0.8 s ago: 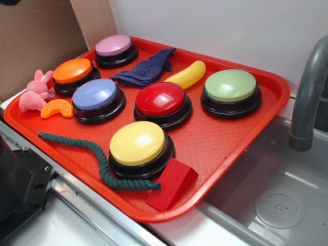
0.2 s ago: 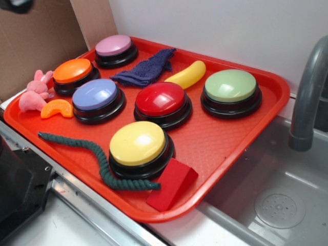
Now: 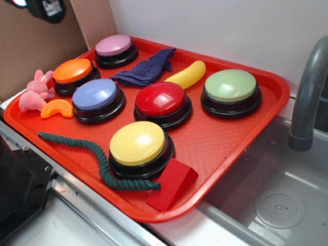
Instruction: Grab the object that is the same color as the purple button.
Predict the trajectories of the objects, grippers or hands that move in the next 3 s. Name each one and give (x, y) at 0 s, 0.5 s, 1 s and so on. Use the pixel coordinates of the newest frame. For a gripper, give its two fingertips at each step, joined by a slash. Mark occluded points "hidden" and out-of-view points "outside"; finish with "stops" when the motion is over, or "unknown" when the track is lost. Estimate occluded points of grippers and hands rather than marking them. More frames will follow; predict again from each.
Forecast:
dark purple cloth: (146, 70) (146, 70) (145, 69) (144, 69) (147, 65) (145, 66) (123, 56)
robot's right gripper: (29, 7)/(56, 17) (89, 23)/(117, 30) (126, 49)/(154, 55) (141, 67)/(167, 74) (151, 68)/(174, 72) (151, 71)/(167, 74) (134, 63)/(147, 67)

